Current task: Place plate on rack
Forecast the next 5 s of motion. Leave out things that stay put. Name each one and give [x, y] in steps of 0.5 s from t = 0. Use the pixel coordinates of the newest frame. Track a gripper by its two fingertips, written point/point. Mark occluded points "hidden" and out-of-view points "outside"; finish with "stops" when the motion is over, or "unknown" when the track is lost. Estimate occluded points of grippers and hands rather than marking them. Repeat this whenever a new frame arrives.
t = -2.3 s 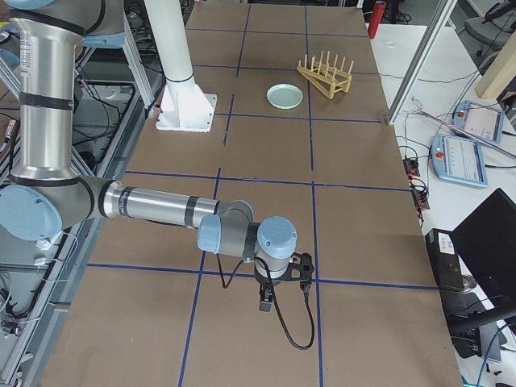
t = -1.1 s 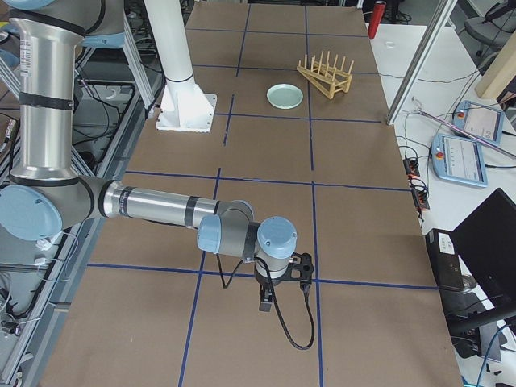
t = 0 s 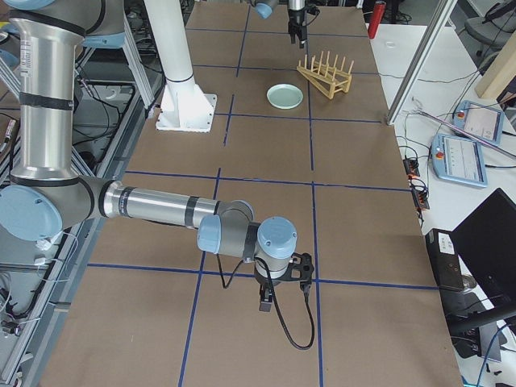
pale green plate: [285, 96] [285, 96] [285, 96] [285, 96] [285, 96] [289, 91] [297, 81] [307, 67] [329, 37] [342, 31] [352, 32]
robot's left gripper: [292, 48]/[300, 53] [289, 78]/[296, 86] [290, 92]/[296, 101] [290, 100]/[297, 110] [290, 105]/[295, 113] [290, 110]/[292, 112] [300, 100]/[301, 101] [314, 68]/[314, 68] [336, 31]/[337, 31] [350, 20]/[351, 20] [356, 22]/[357, 22]

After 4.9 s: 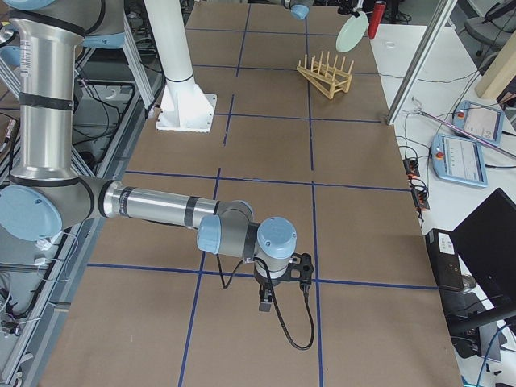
pale green plate: [352, 31] [348, 40] [344, 48] [342, 54] [340, 59] stops
robot's left gripper: [356, 22]/[356, 22] [354, 30]/[354, 30] [350, 39]/[350, 39] [347, 46]/[347, 46] [344, 52]/[344, 52] [343, 55]/[343, 54] [340, 49]/[348, 41] [326, 24]/[332, 22] [313, 3]/[312, 9] outside outside

